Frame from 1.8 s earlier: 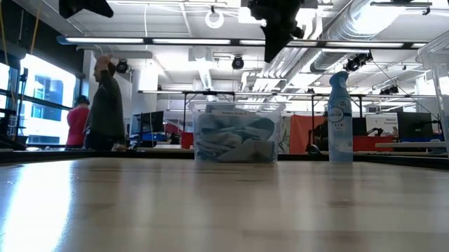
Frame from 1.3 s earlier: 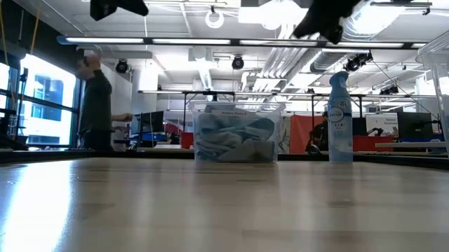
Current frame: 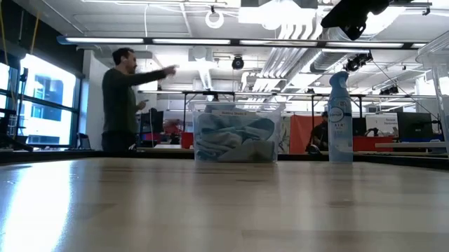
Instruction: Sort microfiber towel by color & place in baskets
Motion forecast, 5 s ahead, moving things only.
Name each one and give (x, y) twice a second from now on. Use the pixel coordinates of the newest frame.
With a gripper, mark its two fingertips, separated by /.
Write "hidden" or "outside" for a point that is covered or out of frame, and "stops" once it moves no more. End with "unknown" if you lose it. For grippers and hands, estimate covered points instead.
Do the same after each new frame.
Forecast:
gray microfiber towel: hidden hidden hidden hidden hidden (55, 86) (105, 85) (126, 73) (185, 96) (205, 82) (211, 59)
blue microfiber towel: hidden hidden hidden hidden hidden (50, 166) (104, 157) (108, 157) stops
robot's right gripper: (323, 25)/(323, 25) (324, 25)/(324, 25) (324, 25)/(324, 25) (324, 25)/(324, 25) (323, 25)/(323, 25) (315, 39)/(315, 39) (291, 15)/(291, 15) outside outside outside outside/(194, 4)

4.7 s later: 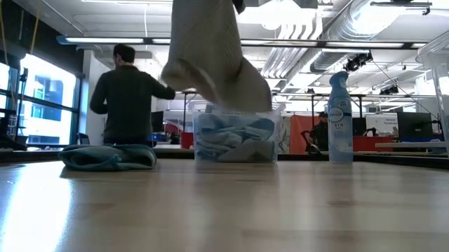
gray microfiber towel: (213, 56) (210, 62) (233, 77) (329, 43) (424, 8) hidden hidden hidden hidden hidden hidden
robot's left gripper: outside outside outside outside (168, 9)/(172, 4) (171, 6)/outside (175, 4)/outside (183, 16)/(189, 10) (184, 19)/(190, 13) (183, 14)/(187, 6) (180, 6)/outside
robot's right gripper: outside/(196, 7) (193, 5)/(194, 7) (210, 14)/(210, 14) outside outside outside outside outside outside outside outside

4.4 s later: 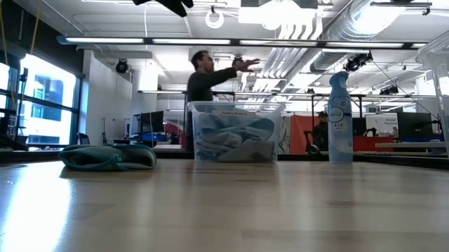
robot's left gripper: (183, 15)/(188, 8) (180, 7)/outside (180, 5)/outside (180, 6)/outside (180, 6)/outside (180, 6)/outside (179, 5)/outside (179, 5)/outside stops

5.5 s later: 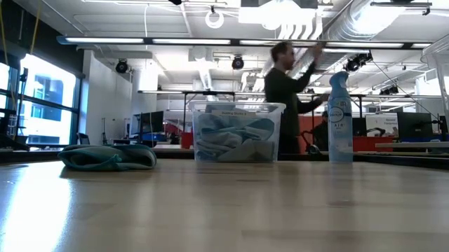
blue microfiber towel: (108, 157) (108, 157) (108, 157) (108, 157) (108, 157) (108, 157) (108, 157) (108, 157) (108, 157) (110, 150) (114, 139)
robot's left gripper: (177, 3)/outside (178, 3)/outside (178, 4)/outside (179, 5)/outside (171, 24)/(175, 20) (144, 77)/(146, 75) (119, 102)/(123, 101) (95, 132)/(99, 133) (82, 150)/(86, 151) (79, 157)/(79, 157) (115, 87)/(115, 87)
robot's right gripper: outside outside outside outside (329, 14)/(329, 14) (323, 21)/(323, 21) (321, 26)/(321, 26) (321, 27)/(321, 27) (321, 27)/(321, 27) (321, 27)/(321, 27) (324, 37)/(324, 37)

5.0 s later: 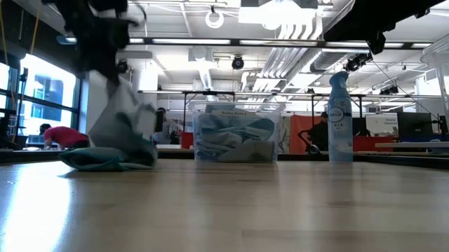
blue microfiber towel: (114, 139) (159, 63) (229, 42) (237, 69) (238, 91) (237, 111) (235, 115) (233, 120) (233, 125) stops
robot's left gripper: (115, 87)/(115, 87) outside outside outside (231, 35)/(231, 35) (242, 85)/(242, 85) (241, 118)/(241, 118) (238, 129)/(243, 128) (235, 140)/(243, 137) (241, 110)/(248, 107) (234, 65)/(238, 63)
robot's right gripper: (324, 37)/(324, 37) (325, 39)/(325, 39) (325, 38)/(325, 38) (325, 38)/(325, 38) (325, 38)/(325, 38) (325, 38)/(325, 38) (325, 39)/(325, 39) (326, 39)/(326, 39) (328, 43)/(328, 43) stops

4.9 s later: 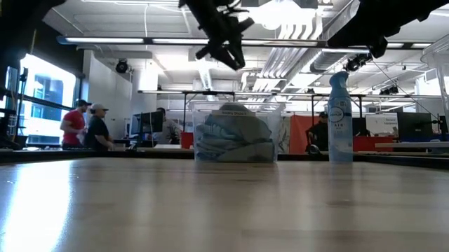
robot's left gripper: (236, 69)/(241, 66) (232, 53)/(232, 53) (172, 47)/(172, 47) (133, 50)/(133, 50) (116, 50)/(116, 50) (106, 43)/(106, 43) (109, 57)/(109, 57) stops
robot's right gripper: (328, 44)/(328, 44) (329, 46)/(329, 46) (328, 47)/(328, 47) (328, 47)/(328, 47) (325, 41)/(325, 41) (326, 42)/(326, 42) (326, 42)/(326, 42) (326, 42)/(326, 42) (325, 42)/(326, 42) (333, 58)/(333, 58) (334, 69)/(334, 69)

